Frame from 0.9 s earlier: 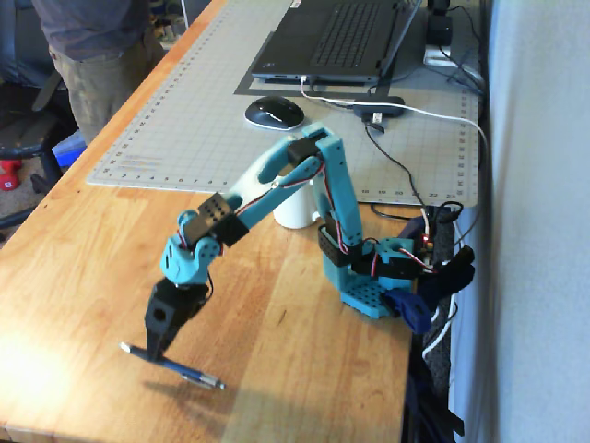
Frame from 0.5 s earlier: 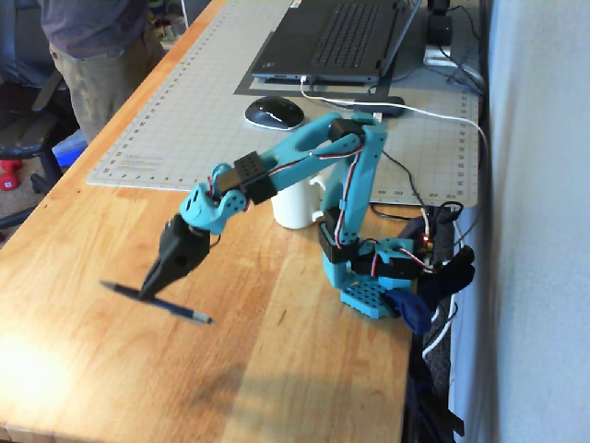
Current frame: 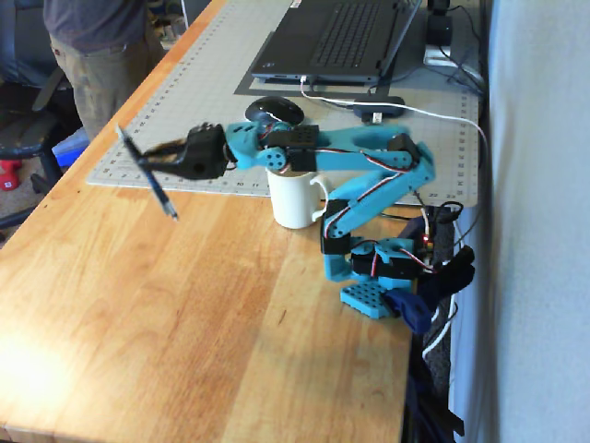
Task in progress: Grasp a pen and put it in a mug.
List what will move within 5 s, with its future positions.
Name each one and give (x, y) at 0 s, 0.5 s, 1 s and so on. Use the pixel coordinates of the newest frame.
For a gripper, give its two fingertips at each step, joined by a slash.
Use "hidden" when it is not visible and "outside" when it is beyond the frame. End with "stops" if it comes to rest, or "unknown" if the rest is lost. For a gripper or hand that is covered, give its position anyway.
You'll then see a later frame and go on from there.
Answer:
blue and black pen: (147, 173) (205, 89) (244, 92) (260, 92) (262, 90) (273, 122) (284, 153) (290, 172) stops
gripper: (137, 164)/(140, 159) (198, 75)/(203, 72) (245, 65)/(252, 62) (251, 77)/(258, 75) (254, 76)/(260, 73) (264, 101)/(270, 98) (267, 113)/(283, 107) (248, 108)/(251, 106) (213, 153)/(213, 151) (255, 231)/(254, 230) (267, 257)/(265, 256)

